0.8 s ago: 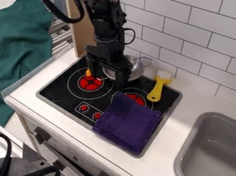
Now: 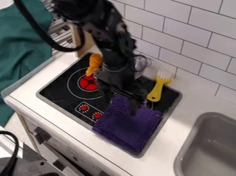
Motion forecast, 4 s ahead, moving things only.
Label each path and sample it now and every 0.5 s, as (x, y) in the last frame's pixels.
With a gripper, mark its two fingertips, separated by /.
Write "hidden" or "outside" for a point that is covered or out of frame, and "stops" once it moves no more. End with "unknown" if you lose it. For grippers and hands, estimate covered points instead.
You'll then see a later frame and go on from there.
purple cloth: (128, 123) (128, 123) (128, 123) (127, 122) (123, 115) (119, 108) (106, 103) (89, 98) (73, 93)
yellow brush: (159, 86) (159, 86) (159, 86) (159, 85) (159, 83) (159, 82) (158, 80) (156, 78) (155, 77)
steel pot with handles: (124, 68) (124, 68) (124, 68) (124, 67) (124, 66) (124, 65) (121, 62) (117, 60) (114, 58)
orange toy croissant: (94, 65) (94, 65) (94, 65) (94, 65) (94, 65) (94, 65) (91, 63) (88, 60) (84, 58)
black robot gripper: (107, 102)/(133, 114) (111, 108)/(141, 121) (113, 111)/(141, 124) (113, 110)/(139, 124) (110, 103)/(134, 115) (107, 96)/(130, 106) (94, 91)/(116, 101) (78, 87)/(99, 97) (62, 83)/(82, 93)

